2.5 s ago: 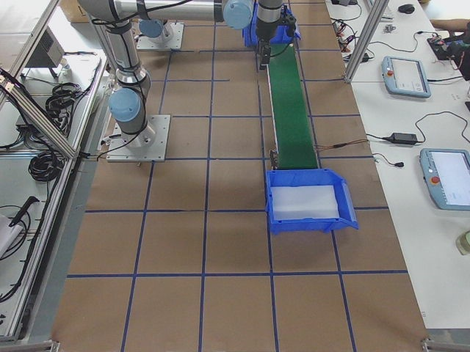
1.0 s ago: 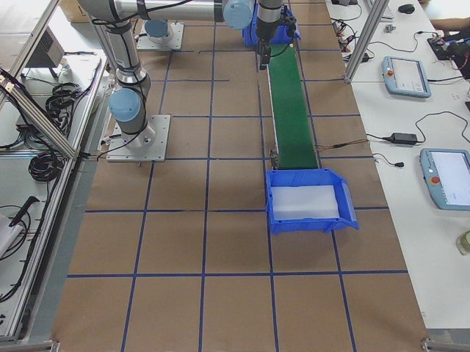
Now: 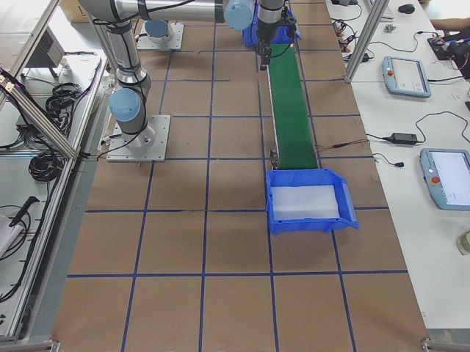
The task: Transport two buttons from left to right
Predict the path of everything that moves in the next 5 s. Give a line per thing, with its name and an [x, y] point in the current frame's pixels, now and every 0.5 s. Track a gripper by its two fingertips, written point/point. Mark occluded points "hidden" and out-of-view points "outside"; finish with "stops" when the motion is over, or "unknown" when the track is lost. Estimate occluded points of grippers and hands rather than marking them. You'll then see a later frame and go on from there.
robot's left gripper: [278, 14]/[279, 22] [276, 19]/[278, 27] [276, 21]/[277, 29] [275, 25]/[276, 29] [277, 20]/[278, 24] [274, 3]/[275, 6] [275, 1]/[277, 5] [277, 24]/[280, 29] [278, 41]/[281, 45] [278, 44]/[281, 49] [282, 30]/[288, 39]

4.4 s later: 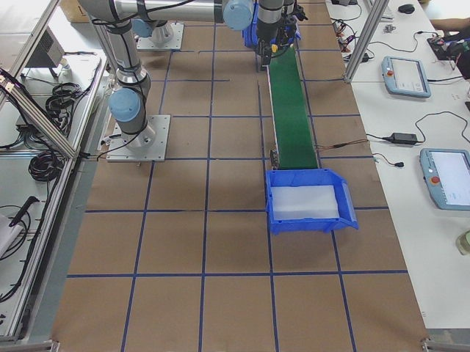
yellow push button: [278, 48] [278, 53] [278, 58] [278, 60] [278, 61] [278, 63] [279, 64] [279, 66] [279, 69] stops
robot's left gripper: [278, 43]/[281, 48] [280, 34]/[287, 43] [285, 7]/[289, 16] outside/[282, 7] [283, 5]/[279, 13] [285, 11]/[278, 18] [286, 13]/[279, 20] [286, 15]/[280, 22] [286, 16]/[280, 23] stops
robot's right gripper: [260, 55]/[263, 70] [260, 55]/[263, 70] [260, 55]/[262, 70] [260, 55]/[263, 70] [260, 56]/[263, 71] [260, 56]/[262, 71] [260, 55]/[262, 70] [261, 55]/[264, 70] [265, 54]/[269, 68] [272, 56]/[276, 70] [276, 57]/[282, 71]

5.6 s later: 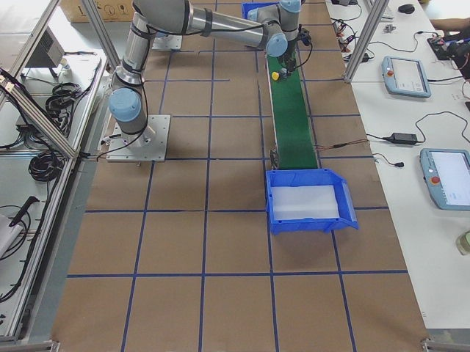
yellow push button: [280, 74] [280, 76] [281, 78] [287, 82] [292, 86] [295, 106] [295, 137] [294, 162] [292, 181] [292, 192] [294, 195]
robot's left gripper: [287, 20]/[282, 25] [286, 21]/[284, 23] [287, 7]/[285, 10] [285, 5]/[284, 8] [282, 22]/[282, 26] [281, 38]/[282, 42] [284, 43]/[285, 48] [287, 25]/[291, 35] [277, 7]/[278, 19] outside/[264, 10] outside
robot's right gripper: [281, 63]/[288, 75] [283, 66]/[290, 78] [284, 69]/[291, 81] [286, 75]/[290, 81] [292, 78]/[296, 84] [309, 92]/[312, 99] [307, 123]/[311, 130] [299, 160]/[303, 169] [299, 180]/[302, 189] [302, 189]/[305, 199] [303, 194]/[306, 203]

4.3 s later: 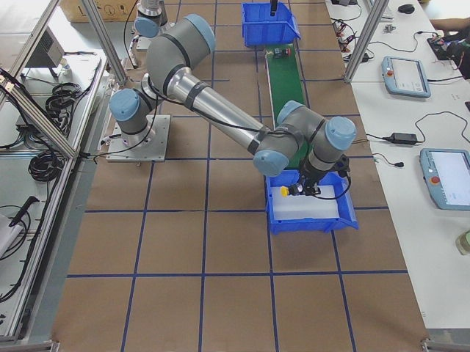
yellow push button: [292, 190] [293, 193] [294, 197] [296, 200] stops
red push button: [282, 53] [282, 55] [282, 56] [283, 58] [283, 60] [283, 61] [283, 63] [283, 64] hidden hidden [285, 71]
robot's left gripper: [269, 2]/[269, 14] outside/[262, 7] outside outside outside stops
robot's right gripper: [301, 186]/[304, 195] [303, 192]/[306, 201] [303, 195]/[306, 204] [303, 194]/[306, 203] [303, 195]/[306, 204] [303, 194]/[306, 204] [304, 193]/[307, 205] [312, 179]/[318, 193] [320, 139]/[330, 156] [314, 102]/[323, 117] [300, 74]/[304, 87]

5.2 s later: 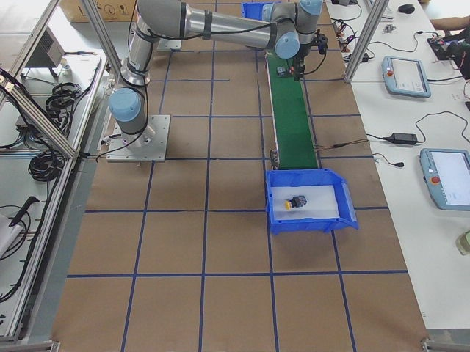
red push button: [285, 71] [286, 73] [286, 75] [286, 77] [287, 80] [293, 87] [299, 95] [299, 125] [298, 155] [306, 177] [314, 191]
robot's right gripper: [295, 67]/[297, 81] [283, 61]/[283, 73] [279, 63]/[279, 76] [285, 67]/[286, 80] [288, 73]/[289, 86] [290, 81]/[290, 85] [300, 93]/[302, 98] [304, 121]/[307, 127] [300, 158]/[304, 165] [309, 176]/[313, 184] [317, 191]/[320, 198]

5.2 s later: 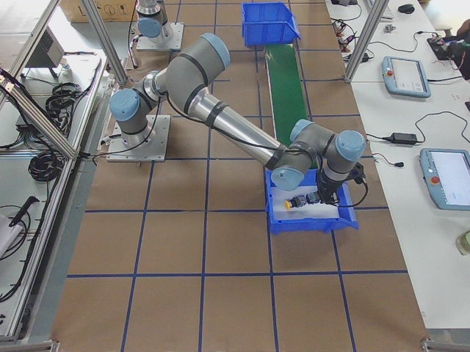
robot's right gripper: [319, 194]/[323, 201] [322, 197]/[326, 204] [323, 198]/[327, 205] [326, 199]/[330, 209] [327, 193]/[333, 204] [326, 160]/[338, 180] [319, 102]/[332, 120] [294, 61]/[299, 78] [278, 60]/[281, 76] [259, 52]/[262, 67] [257, 49]/[259, 64]

